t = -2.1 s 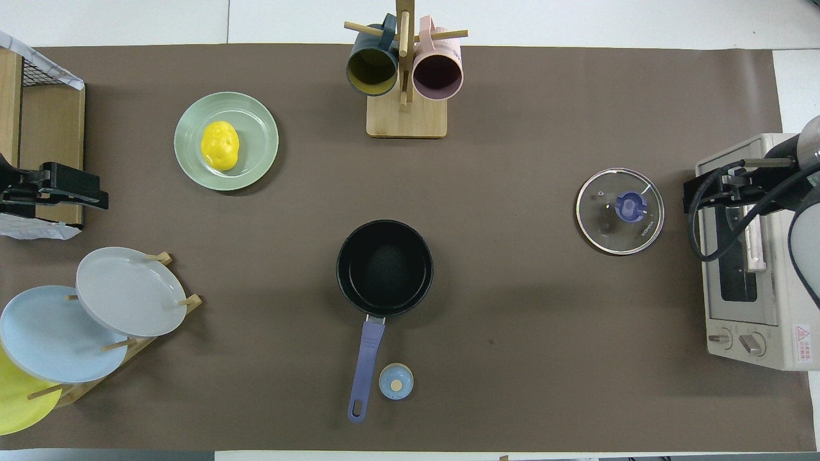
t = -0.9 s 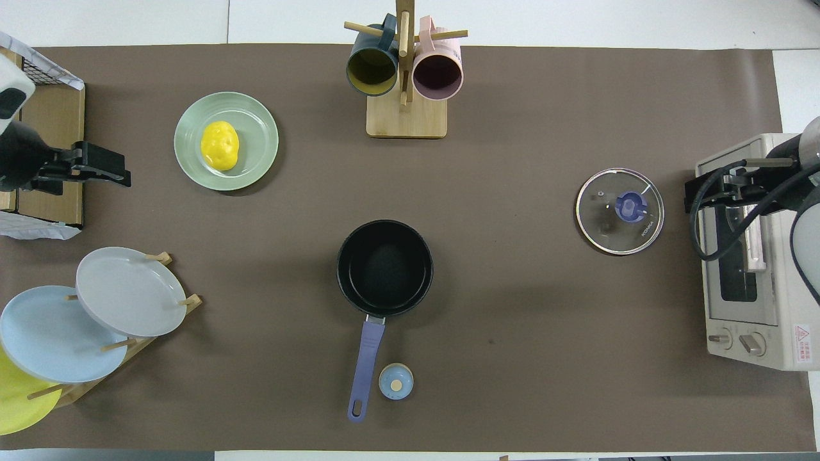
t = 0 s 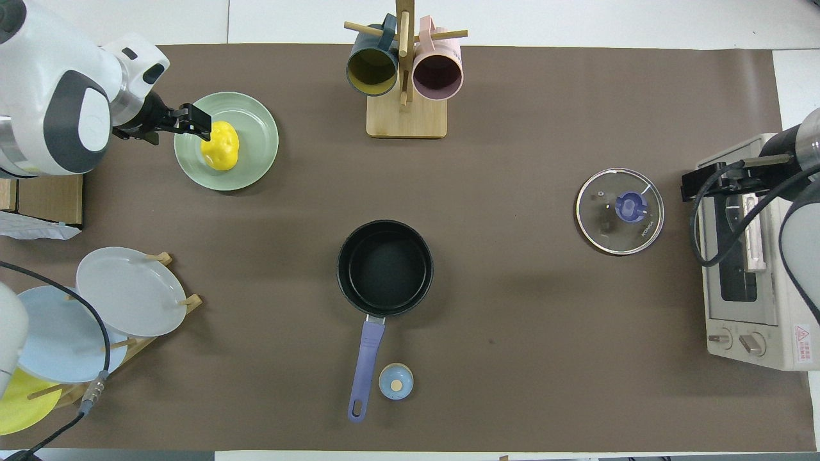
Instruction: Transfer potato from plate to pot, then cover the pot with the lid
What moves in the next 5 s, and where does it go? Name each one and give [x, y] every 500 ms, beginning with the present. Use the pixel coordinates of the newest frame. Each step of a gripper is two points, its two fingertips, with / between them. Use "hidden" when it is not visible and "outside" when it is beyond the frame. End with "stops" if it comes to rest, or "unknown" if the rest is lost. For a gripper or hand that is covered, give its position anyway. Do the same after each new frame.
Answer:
yellow potato: [220, 146] [220, 146] [219, 146] [217, 146] [213, 136] [271, 188] [368, 246] [386, 272] [389, 283] stops
glass lid with blue knob: [620, 211] [620, 211] [620, 211] [620, 211] [620, 211] [621, 211] [623, 210] [623, 209] [619, 206] [611, 202] [593, 203]
robot's left gripper: [219, 133]/[173, 135] [232, 135]/[186, 132] [235, 136]/[191, 132] [234, 138]/[197, 135] [226, 125]/[195, 125] [286, 170]/[245, 176] [395, 242]/[360, 243] [400, 262]/[368, 261] [407, 277]/[377, 275] [408, 278]/[376, 275] [382, 247]/[330, 246]
robot's right gripper: [735, 184]/[671, 191] [670, 180]/[621, 193] [652, 191]/[608, 207] [655, 190]/[612, 206] [652, 192]/[610, 209] [648, 194]/[611, 209] [642, 197]/[614, 209] [642, 196]/[614, 208] [636, 189]/[608, 203] [632, 186]/[602, 201] [611, 188]/[579, 202]

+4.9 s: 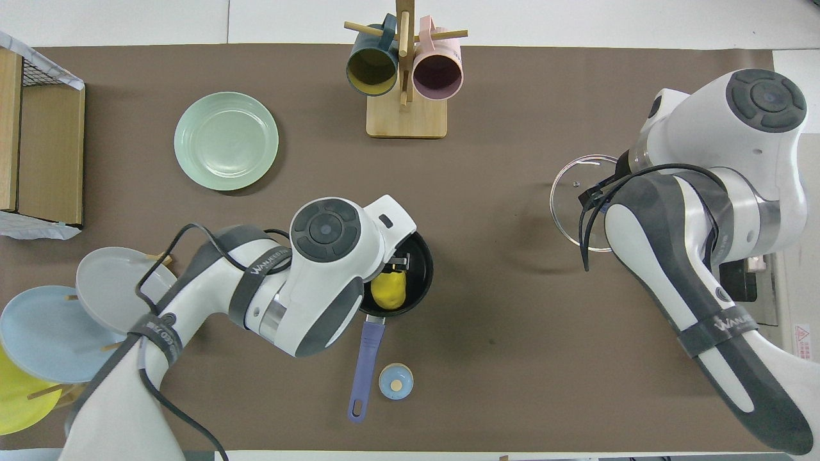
glass lid with blue knob: [600, 204] [569, 202] [441, 242] [382, 261] [384, 266] stops
robot's left gripper: [393, 259]/[344, 257] [290, 195]/[230, 202] [155, 183]/[91, 184] [121, 197]/[53, 199] [101, 208]/[29, 210] [101, 215]/[27, 217] [109, 214]/[36, 215] stops
robot's right gripper: [618, 187]/[587, 202] [556, 193]/[521, 205] [446, 235]/[409, 244] [396, 251]/[361, 259] [395, 254]/[360, 262] [398, 258]/[364, 266] [400, 260]/[366, 268] [400, 260]/[366, 267] [401, 259]/[364, 268] [418, 243]/[365, 252] [478, 198]/[419, 198]

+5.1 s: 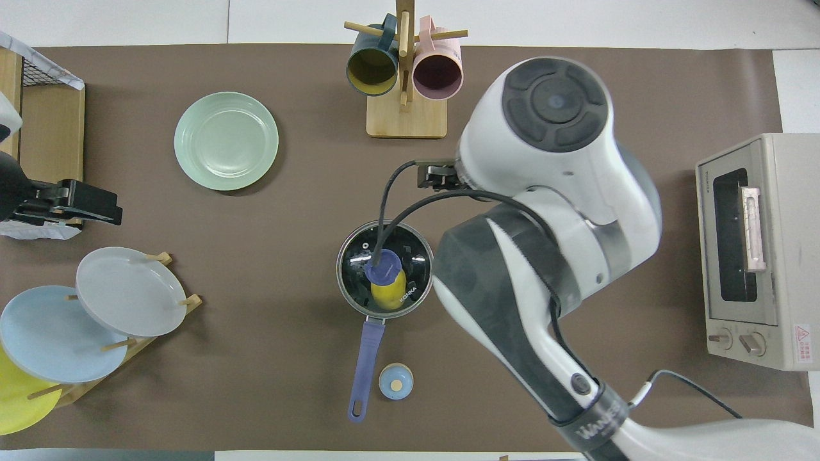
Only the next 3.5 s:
robot's left gripper: [113, 214]/[39, 215] [113, 214]/[39, 215] [113, 215]/[39, 215] [113, 215]/[39, 216] [107, 215]/[33, 216] [96, 218]/[20, 220] [105, 221]/[32, 223] [116, 221]/[44, 223]
robot's right gripper: [513, 183]/[453, 180] [664, 167]/[596, 164] [761, 178]/[693, 175] [771, 203]/[701, 200] [779, 207]/[711, 202] [789, 208]/[720, 202] stops

